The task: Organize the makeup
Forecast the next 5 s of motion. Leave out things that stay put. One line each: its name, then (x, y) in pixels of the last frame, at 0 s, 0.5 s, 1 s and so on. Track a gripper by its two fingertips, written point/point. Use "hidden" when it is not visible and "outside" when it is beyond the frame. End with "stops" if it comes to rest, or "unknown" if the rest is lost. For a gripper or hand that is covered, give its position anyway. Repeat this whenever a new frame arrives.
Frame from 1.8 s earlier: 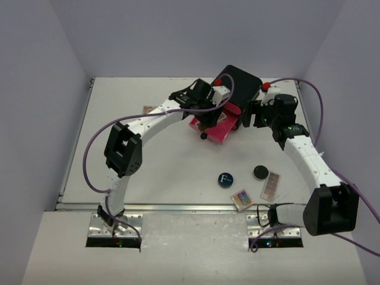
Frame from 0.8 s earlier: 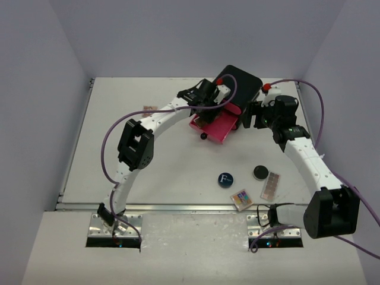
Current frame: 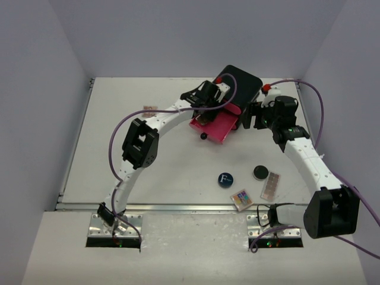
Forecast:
long pink-brown eyeshadow palette: (271, 186) (271, 186) (271, 186) (271, 186) (271, 186) (271, 186) (271, 186) (269, 185) (270, 185) (273, 178) (274, 160)
robot's left gripper: (207, 111)/(214, 116) (206, 111)/(214, 118) (206, 108)/(215, 117) (205, 114)/(215, 123) (203, 113)/(211, 124) (197, 110)/(206, 120) (198, 110)/(207, 120) (199, 108)/(208, 118) (197, 107)/(206, 116) (197, 106)/(205, 115) (193, 105)/(202, 113)
robot's right gripper: (241, 118)/(257, 116) (242, 121)/(258, 119) (256, 122)/(276, 124) (267, 148)/(286, 157) (268, 165)/(287, 172) (269, 171)/(285, 184) (270, 185)/(281, 198) (264, 182)/(277, 194) (264, 181)/(275, 190) (266, 180)/(274, 186) (272, 157)/(280, 162)

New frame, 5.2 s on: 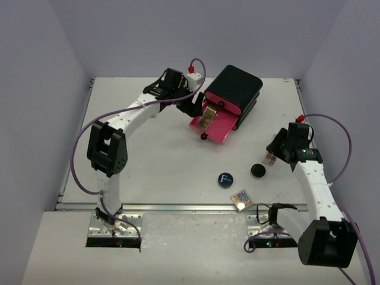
long pink-brown eyeshadow palette: (274, 151) (237, 138) (218, 130) (215, 128) (218, 125) stops
small square brown palette: (150, 112) (150, 112) (150, 112) (150, 112) (150, 112) (150, 112) (150, 112) (150, 112) (150, 112) (150, 112) (164, 115)
robot's left gripper: (193, 106)/(202, 114) (186, 105)/(196, 113) (177, 110)/(187, 117) (176, 112)/(186, 119) (175, 113)/(185, 120) (175, 114)/(185, 120) (176, 114)/(185, 120) (152, 95)/(168, 103) (145, 104)/(161, 111) (146, 108)/(159, 112) (150, 114)/(160, 117)
robot's right gripper: (269, 148)/(277, 153) (232, 136)/(240, 140) (213, 130)/(221, 134) (211, 124)/(218, 130) (215, 122)/(222, 129) (218, 119)/(224, 126) (215, 116)/(228, 128) (210, 113)/(224, 122) (205, 115)/(219, 122) (208, 113)/(223, 119) (214, 113)/(230, 119)

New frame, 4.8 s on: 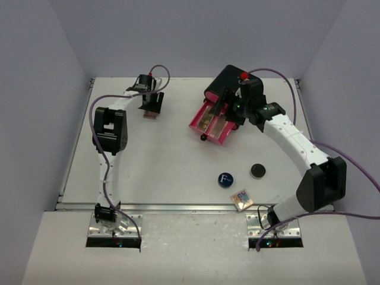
small square brown palette: (151, 113) (178, 116) (198, 120) (200, 124) stops
robot's left gripper: (149, 109)/(159, 113) (154, 108)/(165, 111) (202, 114)/(211, 122) (202, 114)/(212, 121) (204, 110)/(213, 117) (202, 105)/(216, 117) (195, 102)/(211, 115) (185, 106)/(200, 120) stops
robot's right gripper: (210, 112)/(225, 118) (219, 115)/(235, 120) (233, 120)/(251, 128) (240, 121)/(259, 129) (241, 121)/(260, 129) (236, 138)/(256, 140) (229, 175)/(245, 170) (231, 184)/(246, 173) (244, 185)/(264, 195) (239, 186)/(252, 204) (239, 193)/(252, 211)

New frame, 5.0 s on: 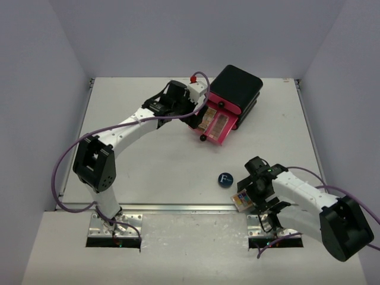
square multicolor palette: (242, 200) (242, 200) (241, 193) (240, 178) (237, 143) (221, 126) (217, 125) (217, 125) stops
robot's left gripper: (187, 108)/(201, 121) (187, 108)/(201, 122) (186, 109)/(200, 121) (184, 107)/(198, 120) (175, 103)/(190, 114) (173, 106)/(188, 116) (174, 107)/(189, 117) (174, 107)/(189, 117) (175, 107)/(189, 117) (176, 108)/(186, 115) (191, 141)/(199, 152)
robot's right gripper: (239, 194)/(252, 212) (236, 191)/(247, 209) (237, 191)/(245, 204) (238, 172)/(248, 184) (228, 130)/(242, 135) (217, 115)/(231, 119) (216, 121)/(229, 126) (214, 120)/(228, 126) (212, 119)/(228, 125) (211, 112)/(227, 117) (243, 61)/(260, 68)

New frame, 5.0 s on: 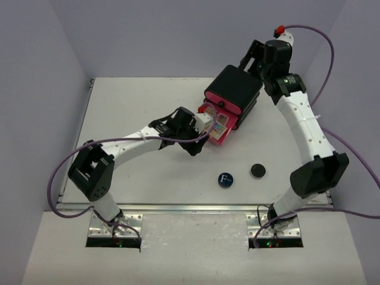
pink drawer with black knob: (214, 123) (214, 123) (214, 123) (214, 122) (217, 119) (224, 110) (227, 107) stops
robot's left gripper: (191, 139)/(199, 149) (196, 141)/(205, 152) (200, 135)/(208, 143) (202, 139)/(205, 141) (206, 133)/(209, 136) (214, 122)/(218, 125) (216, 112)/(225, 119) (214, 109)/(228, 119) (212, 114)/(226, 125) (207, 112)/(222, 124) (210, 125)/(220, 132)
robot's right gripper: (241, 61)/(259, 69) (227, 77)/(243, 80) (226, 76)/(242, 79) (226, 77)/(242, 79) (225, 78)/(241, 79) (225, 77)/(240, 79) (224, 77)/(239, 79) (224, 77)/(239, 79) (224, 79)/(239, 81) (232, 89)/(251, 90) (234, 109)/(253, 107)

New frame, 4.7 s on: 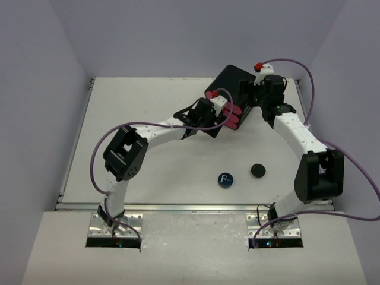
robot's left gripper: (205, 118)/(218, 129) (212, 125)/(222, 132) (214, 120)/(222, 125) (213, 120)/(221, 124) (205, 120)/(218, 131) (203, 95)/(216, 109) (206, 64)/(222, 77) (205, 69)/(221, 80) stops
robot's right gripper: (235, 96)/(254, 94) (234, 112)/(253, 109) (233, 107)/(252, 104) (233, 108)/(251, 104) (237, 94)/(256, 92) (241, 104)/(259, 105) (221, 128)/(236, 129) (209, 122)/(224, 127) (212, 117)/(224, 123) (217, 117)/(227, 123) (218, 115)/(224, 119)

